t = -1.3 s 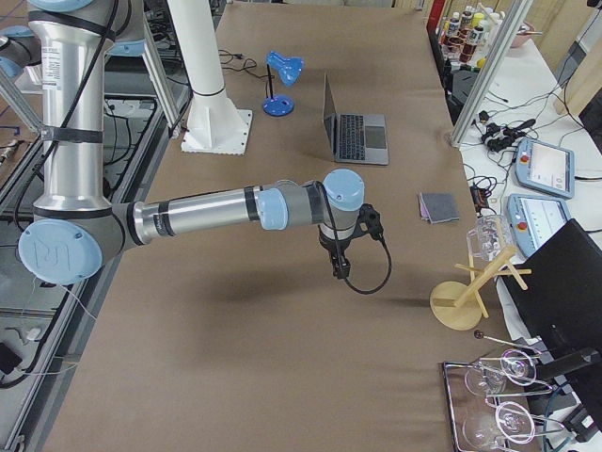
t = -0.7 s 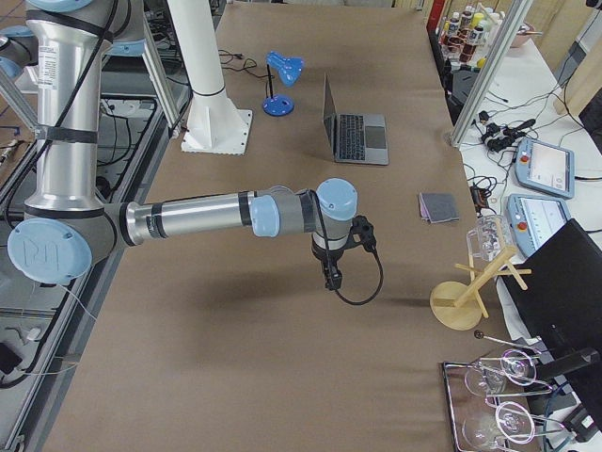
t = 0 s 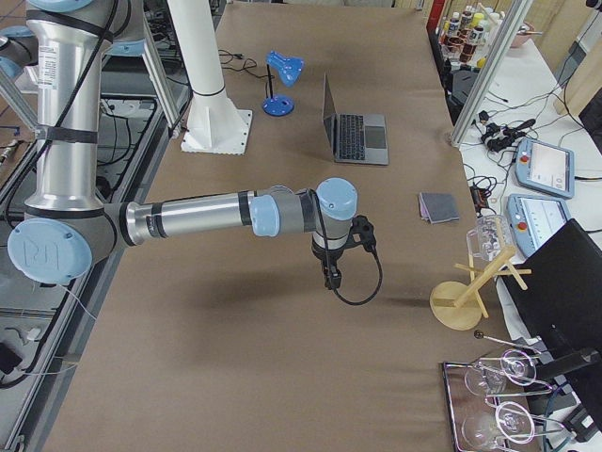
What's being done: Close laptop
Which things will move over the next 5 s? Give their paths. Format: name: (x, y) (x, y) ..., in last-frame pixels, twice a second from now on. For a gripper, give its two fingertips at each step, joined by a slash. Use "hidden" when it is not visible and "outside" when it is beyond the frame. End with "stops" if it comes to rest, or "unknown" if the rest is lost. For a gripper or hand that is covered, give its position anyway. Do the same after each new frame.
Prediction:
left gripper: (330, 289)/(336, 289) (326, 249)/(331, 249) (321, 208)/(325, 208) (316, 168)/(320, 168) (305, 144)/(308, 144) (297, 127)/(301, 127) (304, 125)/(308, 125) (311, 124)/(314, 124) (318, 122)/(322, 122) (328, 120)/(332, 120) (342, 123)/(346, 123)
right gripper: outside outside outside (321, 22)/(324, 22) (314, 40)/(317, 40) (310, 57)/(313, 57) (314, 62)/(317, 62) (317, 67)/(320, 67) (322, 70)/(325, 70) (335, 69)/(338, 69) (348, 73)/(350, 73)

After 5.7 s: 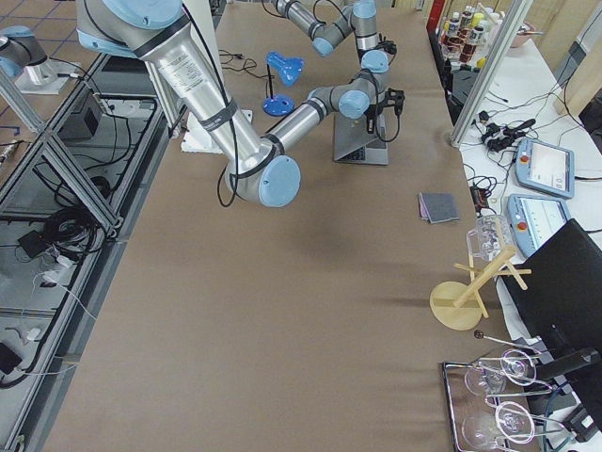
left gripper: (369, 133)/(373, 133) (373, 140)/(377, 140) (378, 148)/(382, 148) (382, 153)/(386, 153) (386, 157)/(390, 157) (375, 199)/(379, 199) (358, 252)/(364, 252) (346, 290)/(351, 290) stops
right gripper: (365, 87)/(368, 87) (368, 96)/(371, 96) (372, 106)/(375, 106) (368, 90)/(371, 90) (363, 66)/(366, 66) (350, 34)/(353, 34) outside outside outside outside outside

